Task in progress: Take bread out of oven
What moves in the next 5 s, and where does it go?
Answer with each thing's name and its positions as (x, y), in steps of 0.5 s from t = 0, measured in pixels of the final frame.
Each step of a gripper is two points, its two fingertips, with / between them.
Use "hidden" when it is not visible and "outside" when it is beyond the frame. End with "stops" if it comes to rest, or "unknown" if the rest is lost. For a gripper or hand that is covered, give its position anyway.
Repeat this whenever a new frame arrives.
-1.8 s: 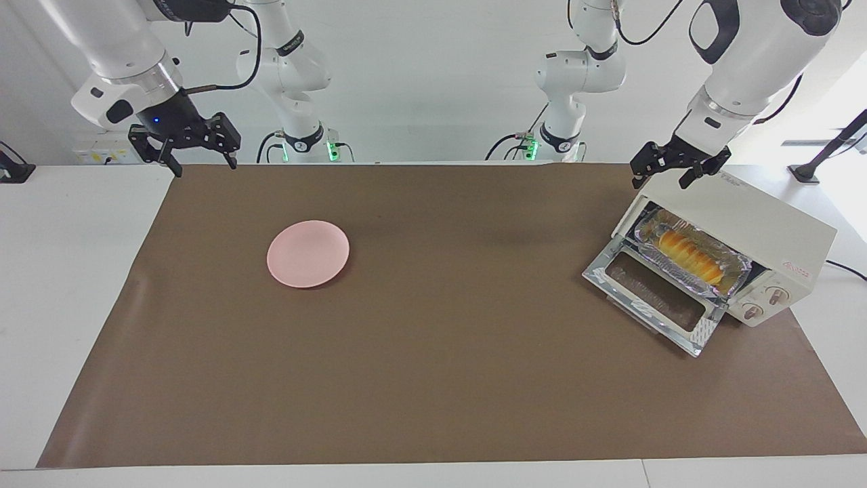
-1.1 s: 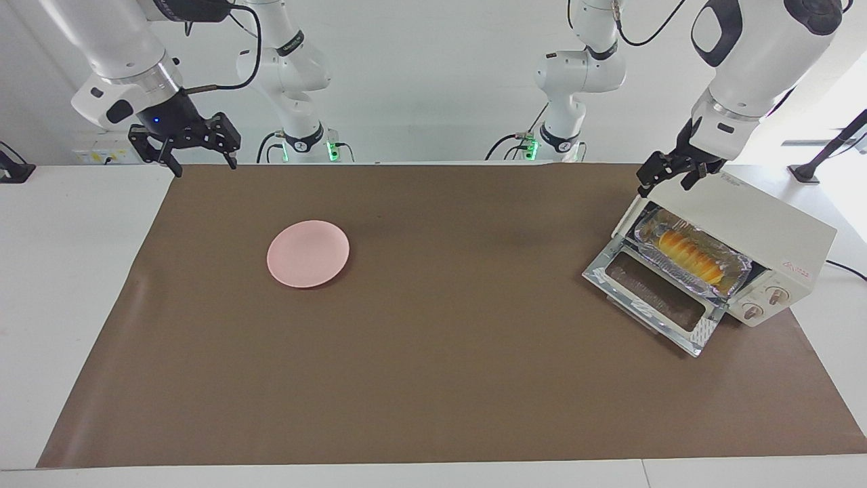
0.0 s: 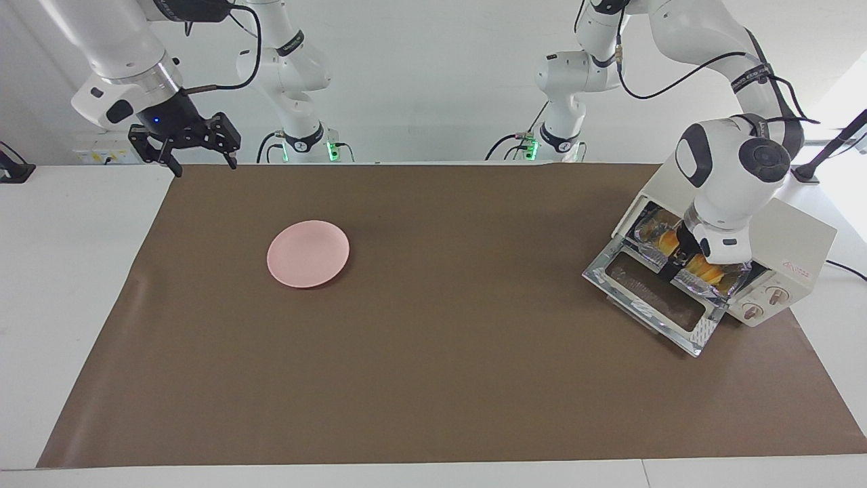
foil tray: (691, 253) (689, 255) (674, 259) (574, 271) (472, 270) (452, 274) (442, 277) stops
yellow bread loaf: (691, 256) (688, 259) (672, 259) (577, 274) (473, 273) (456, 278) (447, 281) stops
robot's left gripper: (668, 278)/(687, 253) (666, 276)/(672, 266) (658, 279)/(658, 278) (539, 278)/(540, 278) (437, 272)/(438, 272) (417, 276)/(422, 276) (407, 274)/(441, 272) (556, 251)/(595, 243) (635, 206)/(674, 200) (629, 187)/(669, 182) (629, 183)/(671, 181)
robot's right gripper: (181, 173)/(232, 166) (181, 173)/(232, 166) (181, 173)/(232, 166) (182, 173)/(232, 166) (182, 173)/(232, 166) (179, 172)/(230, 165) (181, 172)/(231, 165) (241, 187)/(289, 180) (357, 238)/(398, 234) (406, 273)/(444, 273) (391, 294)/(427, 294)

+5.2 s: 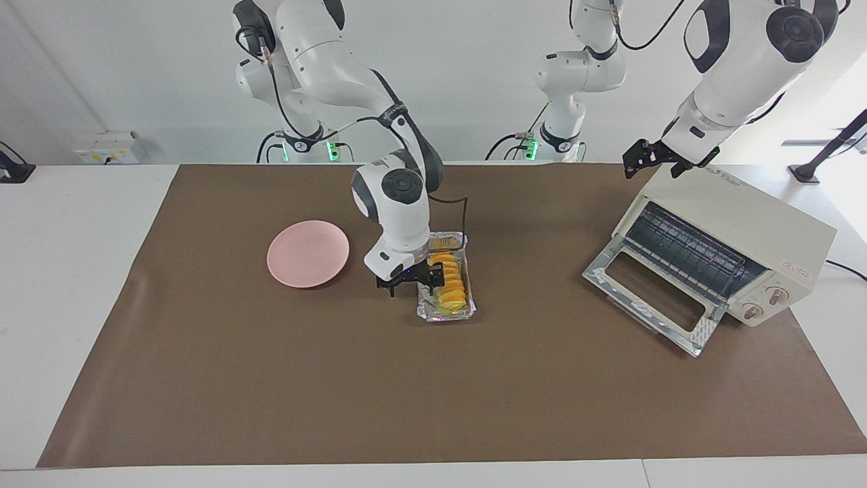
foil tray: (442, 277) (442, 277) (410, 291) (357, 313) (312, 338) (298, 350) (299, 351) (299, 351) (303, 351) (297, 351) (288, 351)
yellow bread loaf: (447, 281) (447, 281) (417, 295) (365, 317) (323, 340) (309, 351) (311, 351) (312, 351) (313, 351) (308, 352) (303, 352)
robot's right gripper: (394, 295)/(429, 294) (411, 298)/(418, 297) (406, 302)/(407, 302) (328, 334)/(329, 334) (281, 365)/(282, 365) (271, 379)/(272, 379) (261, 372)/(281, 367) (274, 363)/(317, 352) (289, 363)/(328, 353) (289, 366)/(323, 358) (295, 363)/(303, 361)

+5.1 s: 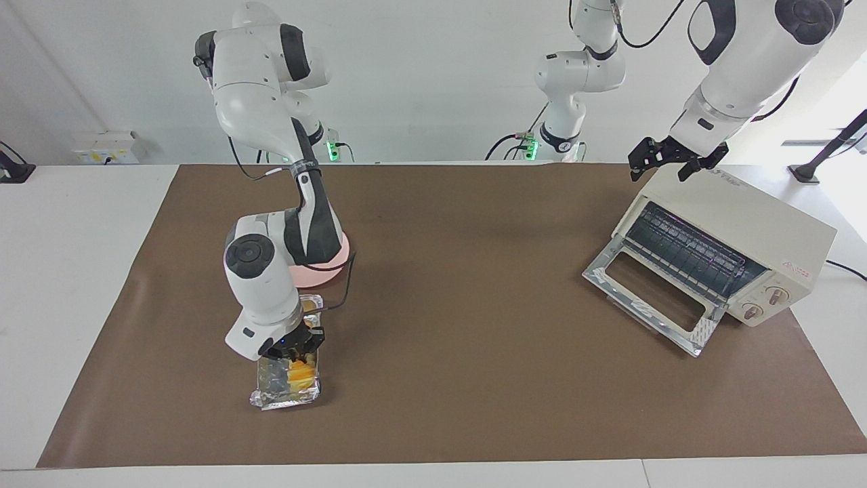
yellow bread loaf: (302, 352) (297, 322) (291, 280) (299, 254) (307, 245) (312, 250) stops
robot's right gripper: (295, 361)/(302, 360) (288, 338)/(293, 337) (283, 288)/(288, 287) (295, 246)/(300, 246) (306, 246)/(309, 246) (312, 255)/(315, 254) (298, 254)/(324, 250) (257, 236)/(299, 229) (210, 184)/(258, 174) (193, 162)/(243, 151) (180, 171)/(231, 162)

